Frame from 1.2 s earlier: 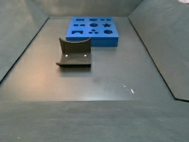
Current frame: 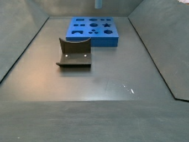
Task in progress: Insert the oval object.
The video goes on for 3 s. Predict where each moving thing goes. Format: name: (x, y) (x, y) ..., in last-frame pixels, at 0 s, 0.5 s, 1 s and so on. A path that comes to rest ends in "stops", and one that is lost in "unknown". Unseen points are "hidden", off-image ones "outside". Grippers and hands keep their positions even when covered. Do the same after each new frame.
light blue oval peg: (98, 2) (99, 3) (100, 4) (97, 7) (93, 10) (93, 11) (93, 13)

